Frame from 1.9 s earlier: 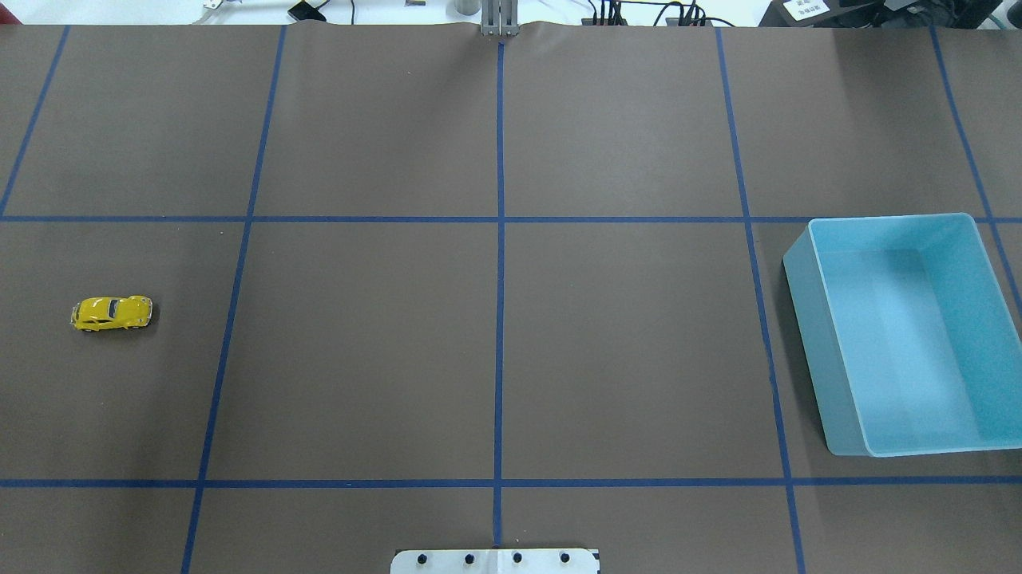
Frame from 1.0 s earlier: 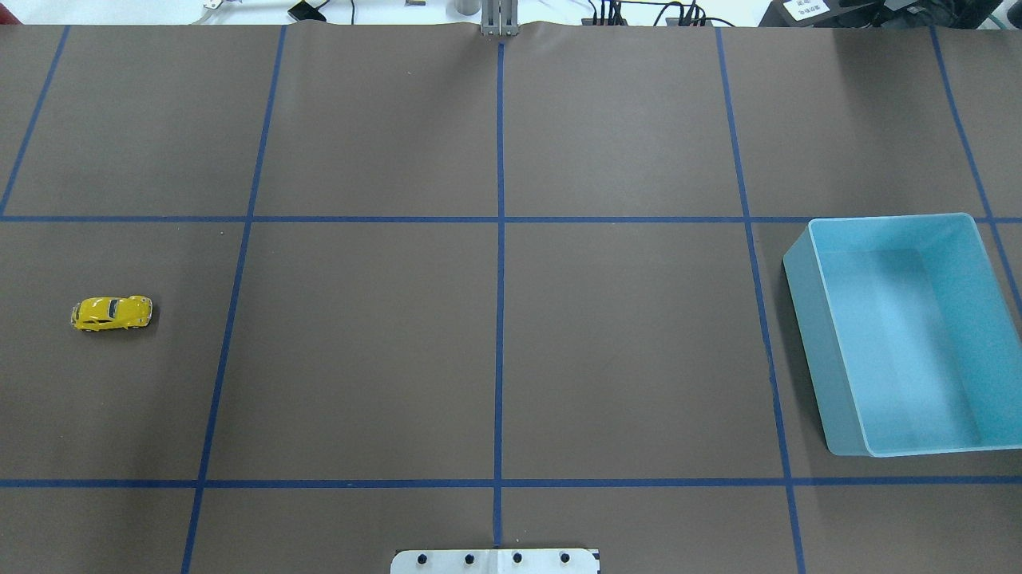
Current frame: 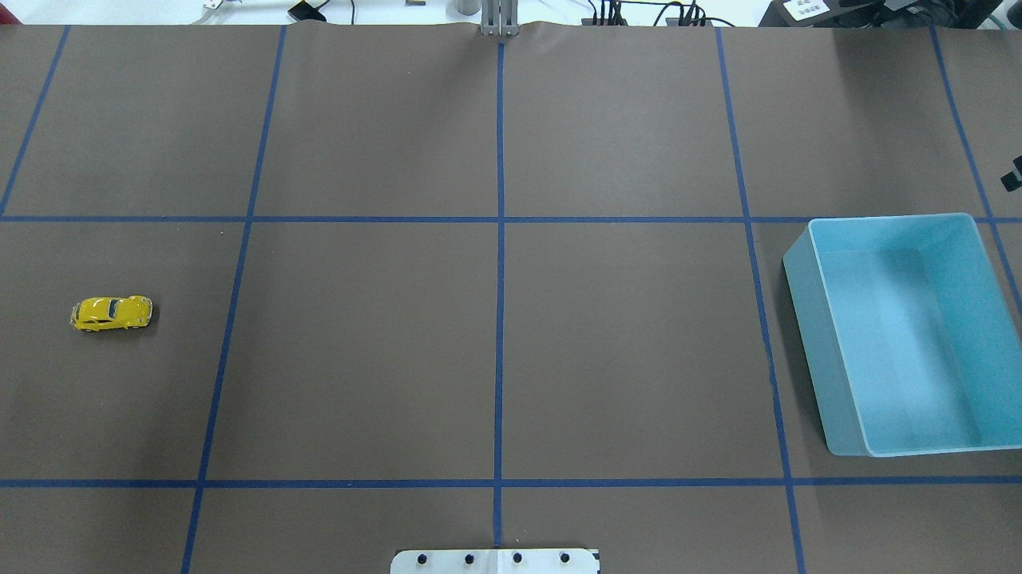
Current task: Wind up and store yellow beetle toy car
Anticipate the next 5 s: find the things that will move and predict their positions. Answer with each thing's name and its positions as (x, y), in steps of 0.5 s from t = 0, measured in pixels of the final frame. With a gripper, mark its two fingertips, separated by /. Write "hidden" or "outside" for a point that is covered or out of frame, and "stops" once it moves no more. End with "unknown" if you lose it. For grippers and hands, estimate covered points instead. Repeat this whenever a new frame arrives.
robot's left gripper: outside outside (45, 229)/(58, 284) (102, 239)/(95, 302) (149, 266)/(137, 324) (142, 285)/(129, 341) (139, 290)/(127, 345) (147, 284)/(135, 339) (142, 286)/(131, 339) (141, 288)/(130, 339) (142, 300)/(135, 332)
robot's right gripper: (1016, 179)/outside outside outside outside outside outside outside outside outside outside outside

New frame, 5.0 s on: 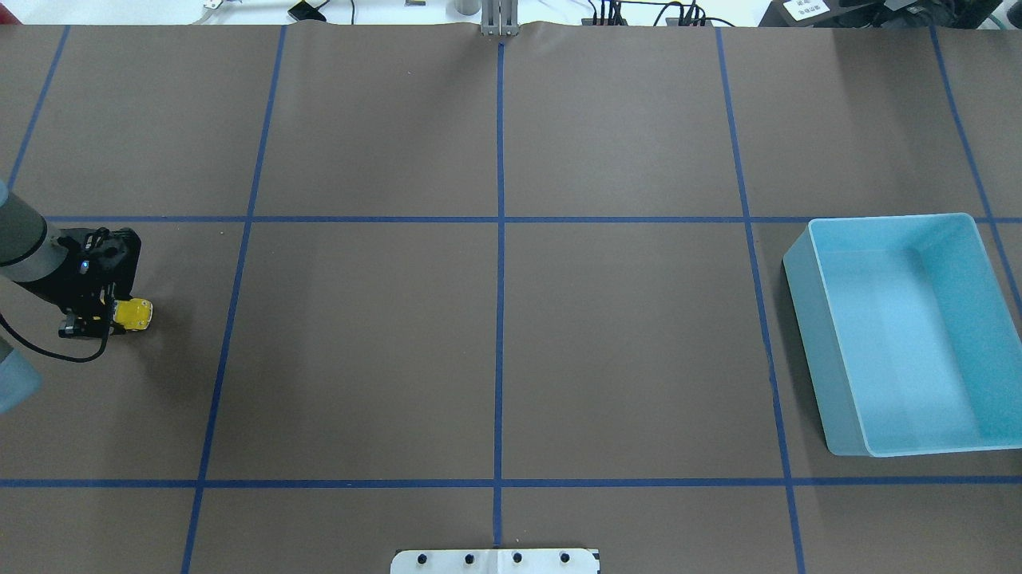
yellow beetle toy car: (113, 314) (116, 313) (129, 313) (141, 320) (142, 322) (139, 324) (137, 327) (134, 330) (131, 335) (125, 335) (121, 333)
robot's left gripper: (142, 299)/(135, 332) (146, 298)/(140, 327) (161, 299)/(153, 328) (170, 303)/(162, 330) (168, 306)/(161, 332) (165, 308)/(157, 334) (161, 313)/(152, 338) (157, 316)/(148, 341) (155, 320)/(145, 345) (148, 321)/(138, 346) (145, 319)/(134, 344)

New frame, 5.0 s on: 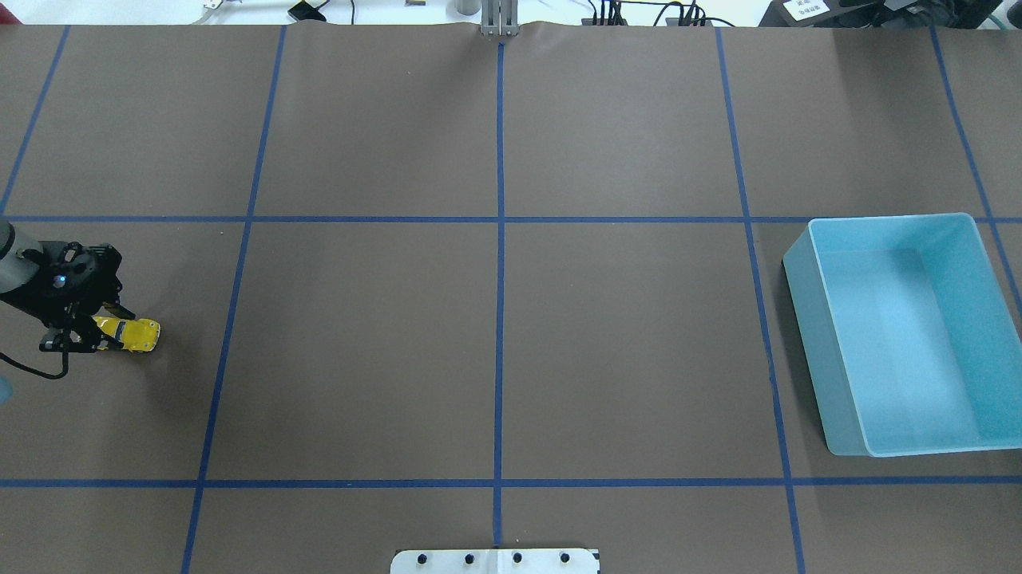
yellow beetle toy car: (121, 333) (118, 331) (106, 329) (93, 326) (87, 323) (83, 322) (144, 331) (219, 342) (408, 369) (511, 382) (552, 387)
robot's left gripper: (145, 319)/(135, 345) (135, 316)/(125, 342) (126, 315)/(115, 340) (117, 314)/(106, 339) (111, 312)/(100, 337) (106, 311)/(95, 336) (101, 302)/(86, 337) (90, 292)/(67, 346) (82, 287)/(60, 341) (68, 277)/(53, 332) (42, 259)/(36, 312)

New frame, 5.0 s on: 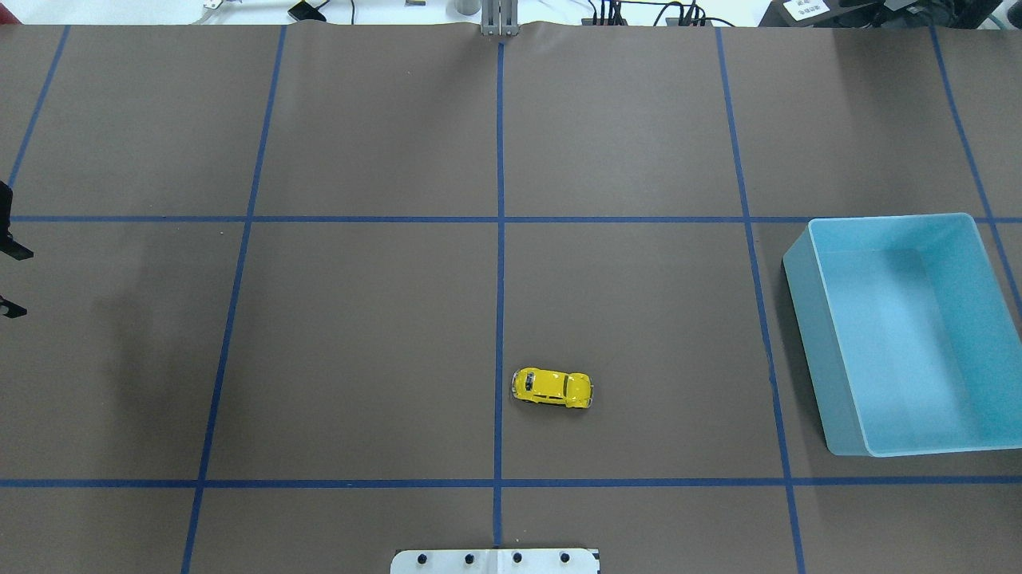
robot's left gripper: (43, 260)/(37, 313) outside outside outside outside outside outside outside outside stops
robot's right gripper: outside (977, 168)/outside (907, 185)/(962, 158) (819, 223)/(865, 186) (742, 304)/(775, 255) (651, 400)/(673, 339) (599, 429)/(616, 366) (577, 433)/(589, 369) (564, 424)/(576, 362) (550, 414)/(562, 355) (549, 414)/(561, 355)

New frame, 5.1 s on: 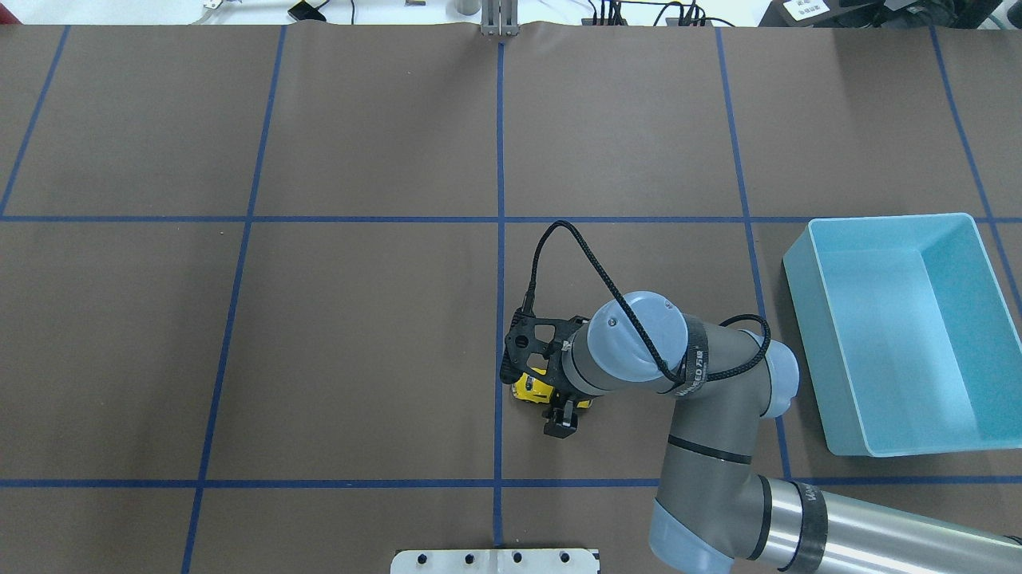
yellow beetle toy car: (552, 387) (552, 384) (556, 378) (616, 332) (736, 318) (859, 306) (920, 308) (911, 325) (896, 337) (887, 345) (884, 345)
robot's right gripper: (550, 414)/(561, 356) (550, 408)/(558, 366) (554, 393)/(560, 364) (612, 347)/(620, 319) (749, 290)/(754, 263) (887, 293)/(884, 264) (942, 325)/(934, 296) (917, 340)/(908, 312) (899, 356)/(888, 329) (899, 360)/(888, 332) (909, 366)/(887, 309)

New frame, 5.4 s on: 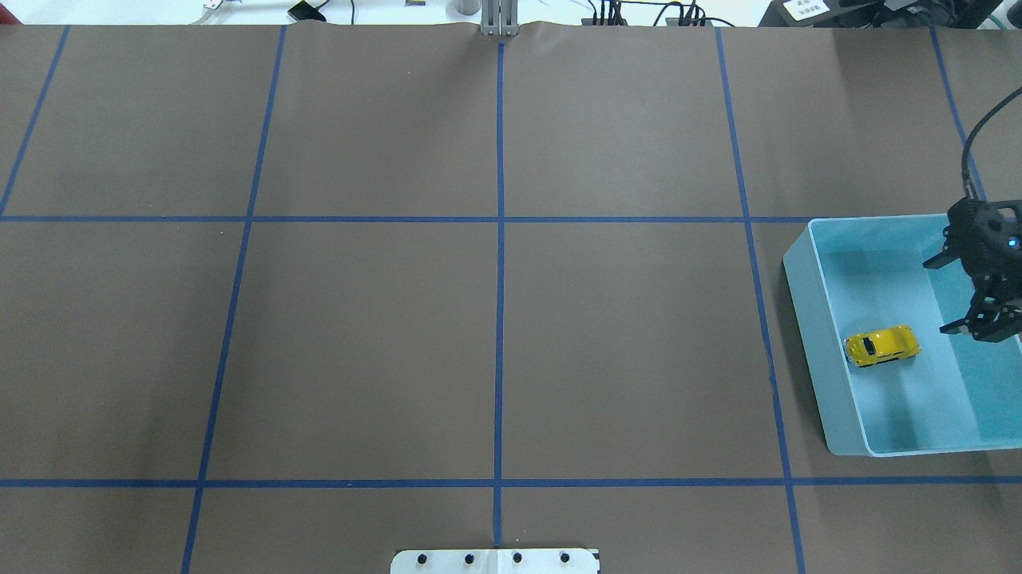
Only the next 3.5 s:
robot's right gripper: (945, 329)/(930, 270) outside outside outside outside outside outside outside

